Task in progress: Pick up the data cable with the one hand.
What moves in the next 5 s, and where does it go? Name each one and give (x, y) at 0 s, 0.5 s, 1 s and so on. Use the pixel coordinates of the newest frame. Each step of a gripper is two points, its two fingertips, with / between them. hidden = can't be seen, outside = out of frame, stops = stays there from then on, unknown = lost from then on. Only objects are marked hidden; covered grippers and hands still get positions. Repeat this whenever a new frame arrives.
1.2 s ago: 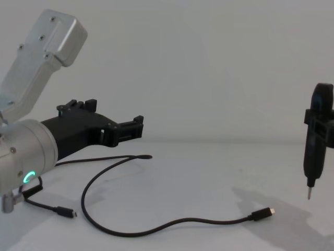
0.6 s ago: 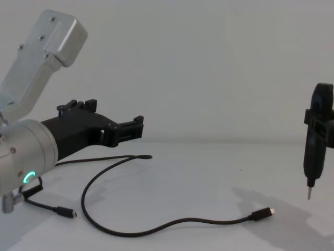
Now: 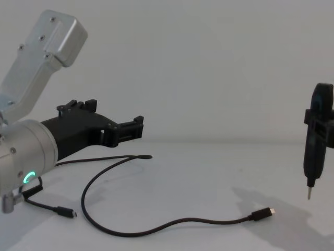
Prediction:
left gripper: (139, 120)/(92, 105) (139, 130)/(95, 110) (138, 140)/(98, 115) (135, 155)/(102, 125) (131, 177)/(110, 141) (145, 191)/(128, 156) (165, 199)/(144, 170) (177, 207)/(155, 176) (187, 218)/(165, 186) (192, 226)/(169, 193) (192, 225)/(174, 200)

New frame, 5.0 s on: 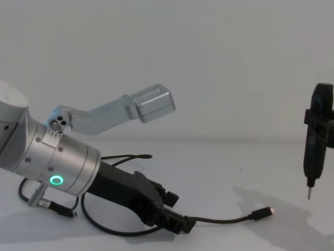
black data cable: (128, 200) (124, 196) (124, 189) (124, 182) (126, 173) (127, 170) stops
black voltage tester pen: (317, 136) (317, 136) (320, 120) (321, 103) (314, 82) (305, 74) (298, 76) (293, 77) (288, 77) (283, 78) (283, 79)
left gripper: (192, 225)/(174, 200) (183, 218)/(178, 207) (184, 205)/(180, 197) (185, 191)/(182, 185) (187, 175)/(185, 168) (188, 171)/(186, 164) stops
right gripper: (308, 117)/(318, 115) (308, 117)/(318, 115) (311, 101)/(322, 100) (313, 84)/(324, 84) (308, 62)/(320, 62) (300, 54)/(312, 55) (293, 56)/(305, 58) (288, 57)/(299, 58) (283, 58)/(294, 59) (279, 59)/(289, 60) (278, 60)/(289, 61)

